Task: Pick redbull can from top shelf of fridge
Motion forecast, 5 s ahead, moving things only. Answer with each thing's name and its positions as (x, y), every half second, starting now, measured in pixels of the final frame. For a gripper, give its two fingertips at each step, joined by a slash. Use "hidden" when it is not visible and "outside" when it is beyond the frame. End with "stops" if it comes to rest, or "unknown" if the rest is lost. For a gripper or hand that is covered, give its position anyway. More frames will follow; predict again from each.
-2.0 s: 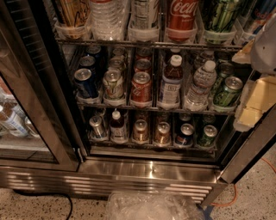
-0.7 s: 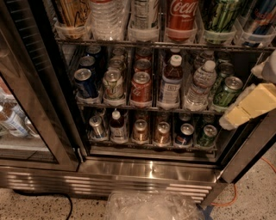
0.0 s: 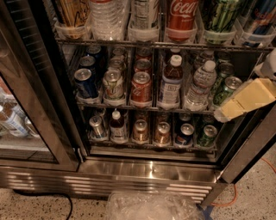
robot gripper with yellow fingers: (219, 116)/(256, 70) (218, 108)/(261, 70) (220, 92)/(274, 70) (218, 75)/(274, 61) (215, 59)/(274, 52) (211, 54)/(268, 48) (209, 50)/(264, 44) (205, 41)/(261, 35) (208, 37)/(262, 32) (214, 35)/(266, 30) (224, 32)/(273, 28)

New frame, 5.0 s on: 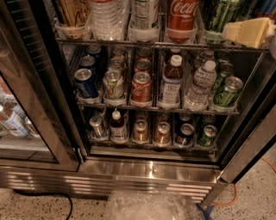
robot gripper with yellow fingers: (224, 32)/(273, 28) (228, 29)/(274, 25) (230, 31)/(274, 28) (233, 31)/(274, 28) (232, 29)/(274, 26) (231, 27)/(273, 24) (237, 25)/(271, 23) (237, 24)/(271, 22) (237, 23)/(271, 21) (238, 21)/(271, 20) (239, 20)/(271, 19)

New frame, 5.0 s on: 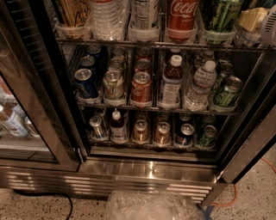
blue and silver Red Bull can: (261, 20) (262, 19) (262, 18) (263, 12) (263, 10) (262, 9) (260, 7) (256, 7) (252, 7) (252, 10) (257, 22)
robot gripper with yellow fingers: (239, 20)/(271, 19) (241, 20)/(272, 19) (242, 20)/(272, 19) (245, 17)/(273, 16) (245, 15)/(273, 14) (244, 13)/(272, 12) (242, 11)/(270, 11) (238, 10)/(266, 10) (234, 10)/(262, 10) (233, 13)/(262, 13) (239, 24)/(268, 22)

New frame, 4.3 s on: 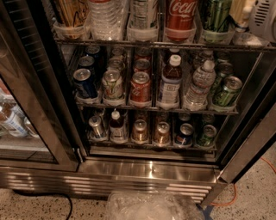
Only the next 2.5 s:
blue and silver Red Bull can: (250, 6) (256, 18) (261, 30) (265, 41) (264, 46) (264, 46)
robot gripper with yellow fingers: (231, 10)/(260, 10) (237, 20)/(266, 19) (243, 31)/(272, 28) (246, 43)/(274, 38) (245, 47)/(274, 42) (244, 46)/(274, 42)

